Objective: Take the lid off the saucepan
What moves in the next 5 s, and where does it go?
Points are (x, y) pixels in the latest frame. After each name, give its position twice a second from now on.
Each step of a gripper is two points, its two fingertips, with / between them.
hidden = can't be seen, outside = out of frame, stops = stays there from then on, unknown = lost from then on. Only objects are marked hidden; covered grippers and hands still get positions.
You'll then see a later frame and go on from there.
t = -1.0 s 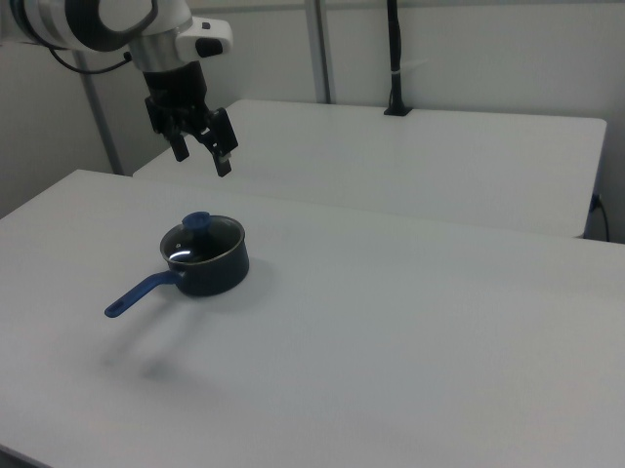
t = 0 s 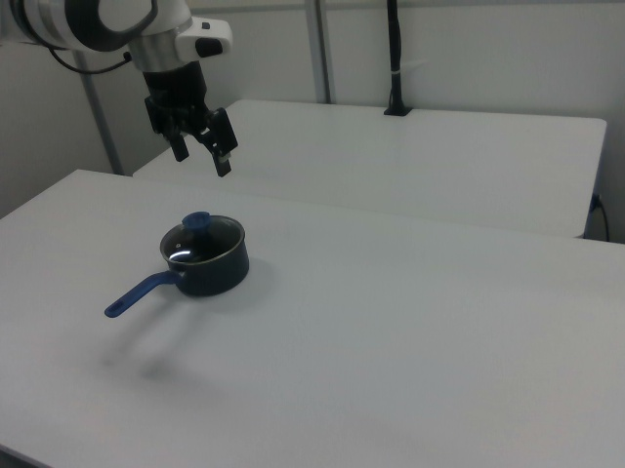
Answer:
glass lid with blue knob: (202, 238) (202, 238) (202, 238) (203, 237) (204, 236) (205, 235) (215, 255) (236, 294) (273, 361) (274, 368) (274, 376)
gripper: (224, 173)/(186, 159) (225, 190)/(191, 176) (212, 209)/(189, 193) (214, 223)/(198, 204) (208, 234)/(194, 216) (209, 231)/(199, 218) (215, 209)/(199, 199) (253, 289)/(224, 282) (290, 350)/(258, 345) (293, 356)/(251, 347) (251, 222)/(208, 208)

